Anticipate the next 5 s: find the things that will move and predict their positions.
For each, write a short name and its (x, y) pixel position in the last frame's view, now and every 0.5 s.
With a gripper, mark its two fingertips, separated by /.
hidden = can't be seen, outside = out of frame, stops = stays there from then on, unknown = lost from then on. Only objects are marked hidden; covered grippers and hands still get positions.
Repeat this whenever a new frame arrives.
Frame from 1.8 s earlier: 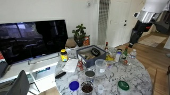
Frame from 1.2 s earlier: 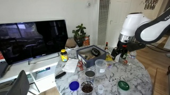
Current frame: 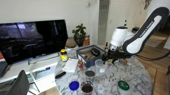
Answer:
silver and blue cup: (90, 75) (90, 75) (90, 75) (90, 75) (90, 75) (90, 75) (90, 75) (92, 75) (93, 74) (94, 73) (98, 74)
gripper: (112, 63)/(104, 64) (110, 63)/(102, 63) (104, 67)/(96, 67) (102, 69)/(95, 70) (102, 71)/(94, 71) (101, 72)/(93, 72) (101, 74)/(94, 74) (99, 75)/(97, 75) (97, 73)/(97, 73) (100, 71)/(100, 71) (106, 71)/(105, 71)

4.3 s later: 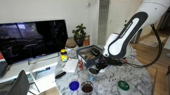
silver and blue cup: (93, 73) (96, 74) (99, 74) (102, 74) (102, 74) (102, 74) (102, 74) hidden hidden hidden hidden
gripper: (98, 72)/(97, 72) (105, 71)/(104, 71) (106, 71)/(105, 72) (108, 70)/(103, 72) (105, 68)/(97, 71) (105, 81)/(97, 85) (104, 82)/(95, 86) (103, 86)/(92, 88) (99, 88)/(89, 89) (96, 90)/(89, 90) (93, 90)/(92, 90)

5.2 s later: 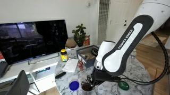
silver and blue cup: hidden (102, 74) (102, 74) (102, 74) (102, 75) (102, 76) (102, 78) (100, 78) (99, 78) (98, 78) (97, 78)
clear cup of coffee beans: (87, 88) (86, 75) (96, 61) (104, 64) (105, 68) (104, 71) (102, 74) (101, 75) (99, 75) (98, 75) (96, 74)
gripper: (93, 89)/(92, 88) (90, 76)/(90, 76) (102, 60)/(101, 60) (110, 63)/(109, 63) (110, 67)/(109, 67) (109, 70)/(108, 70) (107, 75)/(106, 75) (104, 76)/(101, 76) (104, 74)/(96, 73) (105, 74)/(95, 73) (102, 74)/(97, 73)

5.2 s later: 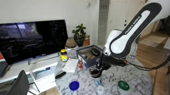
gripper: (100, 73)/(98, 73) (99, 71)/(98, 71) (102, 71)/(96, 69) (113, 79)/(102, 76) (116, 83)/(104, 79) (117, 88)/(105, 82) (114, 90)/(104, 83) (111, 91)/(106, 87) (110, 92)/(103, 86) (108, 93)/(105, 90) (108, 92)/(106, 91)

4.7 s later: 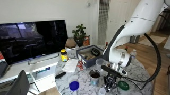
translucent plastic scoop: (103, 92) (103, 91) (103, 91) (104, 92) (104, 93) (105, 92) (107, 90) (104, 82) (97, 75) (95, 73) (94, 71)
gripper: (107, 92)/(106, 91) (108, 92)/(106, 91) (109, 93)/(103, 88) (107, 93)/(104, 90) (108, 93)/(107, 92) (108, 92)/(107, 92) (112, 90)/(112, 89) (107, 79)/(106, 78) (100, 73)/(99, 72) (97, 69)/(96, 69) (95, 68)/(95, 68)

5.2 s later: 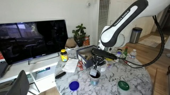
translucent plastic scoop: (94, 72) (92, 70) (94, 71) (97, 72) (97, 72) (95, 73) (94, 72) (93, 69) (92, 66) (94, 60) (97, 51)
gripper: (95, 69)/(95, 69) (94, 68)/(93, 68) (95, 69)/(95, 69) (98, 71)/(97, 70) (99, 71)/(98, 70) (98, 71)/(98, 71) (96, 71)/(96, 71) (95, 69)/(94, 68) (94, 66)/(94, 66) (96, 58)/(95, 57) (100, 47)/(99, 47)

